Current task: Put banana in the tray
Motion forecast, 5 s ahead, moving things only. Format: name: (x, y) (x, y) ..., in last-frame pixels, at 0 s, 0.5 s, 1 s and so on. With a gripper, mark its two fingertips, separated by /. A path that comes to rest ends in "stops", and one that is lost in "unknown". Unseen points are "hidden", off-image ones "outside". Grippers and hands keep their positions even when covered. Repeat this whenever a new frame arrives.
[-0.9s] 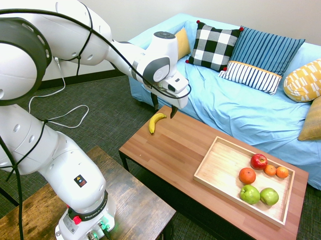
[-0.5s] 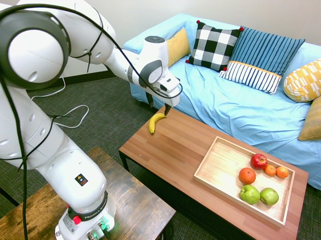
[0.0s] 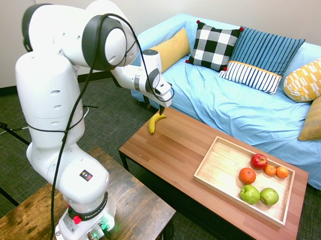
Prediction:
yellow banana: (155, 121) (155, 121) (155, 121) (155, 121) (155, 121) (177, 130) (201, 139) (222, 151) (223, 160) (221, 164) (221, 164)
gripper: (161, 113)/(150, 106) (161, 121)/(151, 115) (161, 124)/(152, 118) (160, 123)/(152, 118) (159, 122)/(155, 119) (168, 112)/(165, 110) (207, 122)/(203, 119) (228, 148)/(224, 145) (228, 159)/(225, 155) (226, 163)/(223, 160) (228, 165)/(223, 158)

